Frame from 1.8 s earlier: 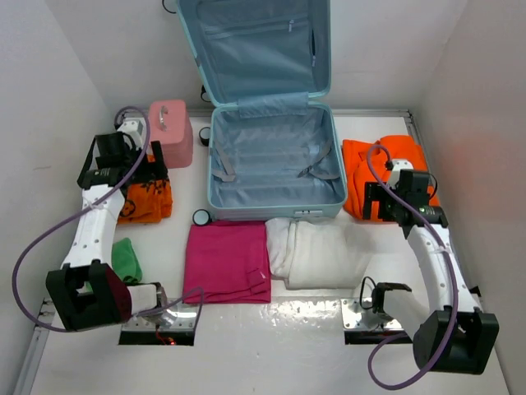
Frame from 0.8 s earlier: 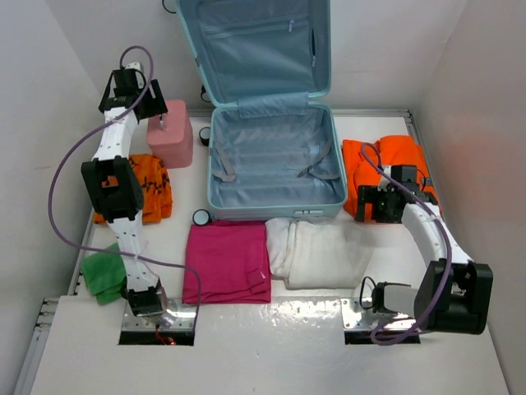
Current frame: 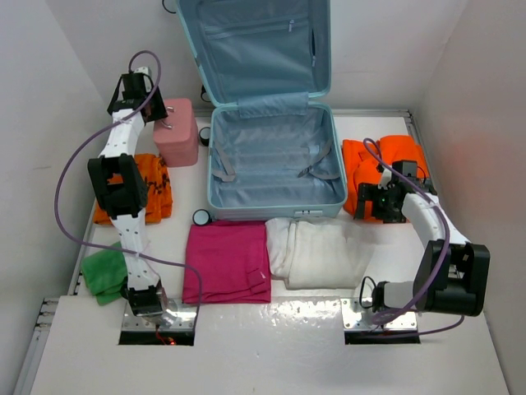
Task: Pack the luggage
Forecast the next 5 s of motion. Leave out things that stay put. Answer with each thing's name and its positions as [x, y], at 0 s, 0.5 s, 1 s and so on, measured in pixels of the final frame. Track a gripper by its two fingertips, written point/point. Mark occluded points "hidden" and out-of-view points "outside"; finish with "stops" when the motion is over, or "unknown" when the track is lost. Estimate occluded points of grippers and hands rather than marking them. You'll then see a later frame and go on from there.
pink cosmetic case: [175, 132] [177, 132] [178, 132] [178, 132] [179, 132] [179, 129] [194, 122] [221, 121] [237, 135] [240, 140] [239, 139]
robot's left gripper: [158, 116]/[168, 113] [161, 115]/[179, 112] [166, 114]/[177, 112] [169, 115]/[178, 113] [170, 116]/[170, 116] [171, 107]/[171, 107] [184, 92]/[184, 92] [215, 89]/[215, 89] [235, 104]/[235, 104] [239, 114]/[239, 114] [230, 111]/[231, 111]

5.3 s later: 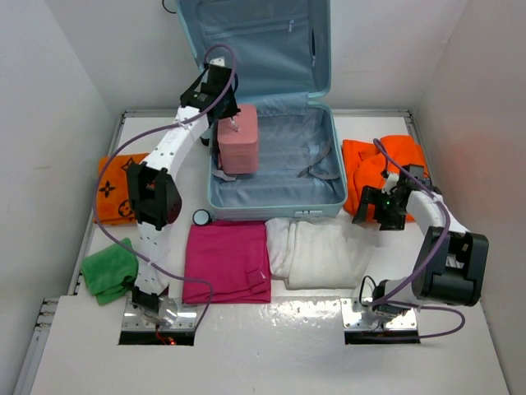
robot's left gripper: [231, 110]/[232, 110] [228, 111]/[228, 111] [217, 115]/[239, 108] [206, 92]/[232, 86] [203, 117]/[230, 115] [244, 138]/[270, 143] [234, 136]/[260, 139] [222, 134]/[247, 133] stops
robot's right gripper: [354, 222]/[379, 228] [354, 222]/[379, 228] [354, 221]/[379, 228] [363, 203]/[390, 208] [379, 184]/[407, 189] [354, 179]/[381, 181] [348, 179]/[375, 177] [346, 176]/[372, 180] [345, 176]/[371, 178] [357, 182]/[384, 184] [349, 184]/[375, 182]

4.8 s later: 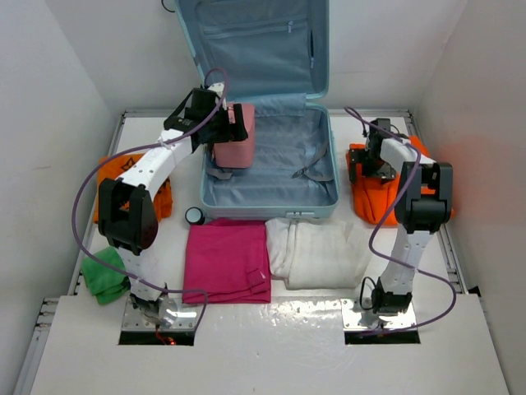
plain bright orange garment: [397, 180] [398, 180] [400, 180] [395, 178] [357, 161] [327, 152] [305, 153] [285, 161] stops
robot's left gripper: [222, 137]/[247, 135] [223, 137]/[247, 135] [222, 137]/[246, 134] [214, 137]/[237, 133] [199, 146]/[223, 141] [192, 145]/[214, 139] [186, 145]/[209, 137] [184, 145]/[206, 137] [164, 136]/[187, 126] [131, 146]/[158, 140] [121, 151]/[149, 145]
robot's right gripper: [354, 183]/[381, 183] [349, 187]/[376, 183] [372, 184]/[373, 184] [364, 169]/[367, 169] [331, 145]/[333, 147] [295, 141]/[298, 141] [270, 145]/[273, 146] [251, 155]/[258, 157] [260, 150]/[281, 151] [302, 152]/[320, 138] [321, 276]/[326, 247]

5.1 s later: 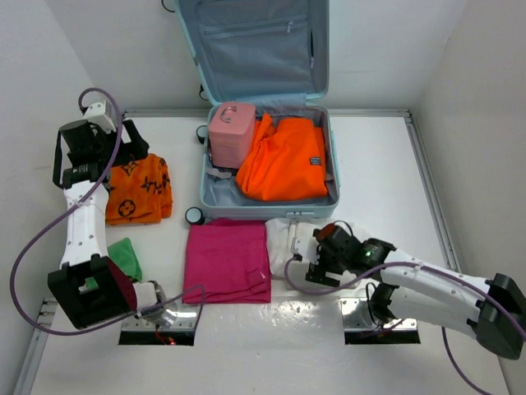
white cloth: [318, 253] [318, 253] [318, 254] [318, 256] [320, 257] [286, 225] [283, 198] [274, 177] [251, 178] [245, 181] [243, 182]
robot's left gripper: [118, 150]/[147, 144] [115, 151]/[144, 146] [116, 154]/[146, 149] [116, 158]/[144, 153] [115, 162]/[143, 155] [121, 165]/[146, 157] [122, 167]/[147, 158] [121, 168]/[145, 159] [115, 171]/[139, 161] [116, 172]/[140, 162] [126, 172]/[151, 164]
robot's right gripper: [322, 276]/[326, 247] [315, 288]/[316, 257] [308, 292]/[312, 261] [304, 292]/[309, 262] [302, 269]/[302, 268] [309, 175]/[311, 173] [316, 137]/[318, 136] [255, 176]/[257, 175] [224, 181]/[226, 180] [223, 199]/[224, 197] [225, 192]/[237, 175]

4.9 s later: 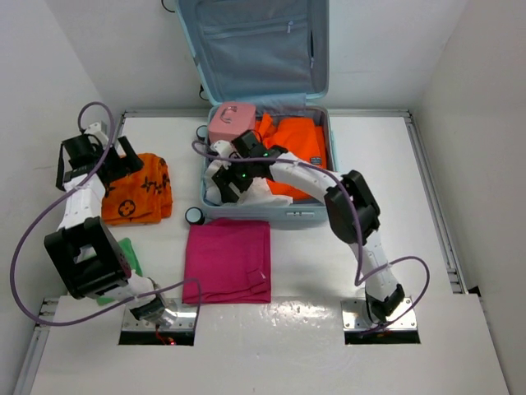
orange towel with black pattern: [134, 189] [134, 189] [133, 187] [140, 181] [192, 146] [246, 174] [255, 191] [258, 203] [260, 206] [266, 194] [287, 131]
robot's left gripper: [119, 172]/[144, 162] [151, 192]/[177, 185] [152, 188]/[155, 187] [158, 171]/[158, 171] [195, 137]/[195, 137] [246, 168]/[247, 168] [256, 180]/[257, 181] [265, 190]/[265, 190] [268, 196]/[268, 196] [253, 168]/[267, 191] [192, 109]/[223, 124]
robot's right gripper: [225, 199]/[235, 184] [241, 164]/[258, 146] [275, 172]/[294, 160] [301, 166]/[322, 157] [312, 163]/[335, 155] [281, 190]/[284, 149] [274, 199]/[271, 164] [270, 191]/[270, 157] [271, 197]/[266, 171] [275, 183]/[275, 180] [299, 117]/[300, 115]

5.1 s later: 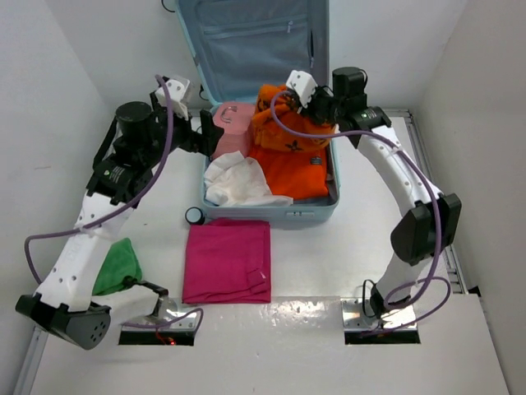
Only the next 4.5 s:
orange towel with black pattern: [290, 120] [285, 95] [286, 123] [289, 149] [289, 152] stops
robot's left gripper: [191, 115]/[223, 128] [186, 126]/[214, 132] [184, 130]/[209, 133] [186, 135]/[210, 137] [184, 143]/[208, 149] [160, 164]/[185, 169] [132, 177]/[156, 173] [145, 183]/[167, 185] stops
robot's right gripper: [300, 108]/[301, 105] [299, 76]/[300, 73] [300, 144]/[301, 142] [293, 172]/[293, 168] [299, 183]/[301, 169] [279, 211]/[283, 194] [260, 266]/[270, 242] [270, 259]/[293, 255] [258, 254]/[282, 254] [246, 247]/[270, 250]

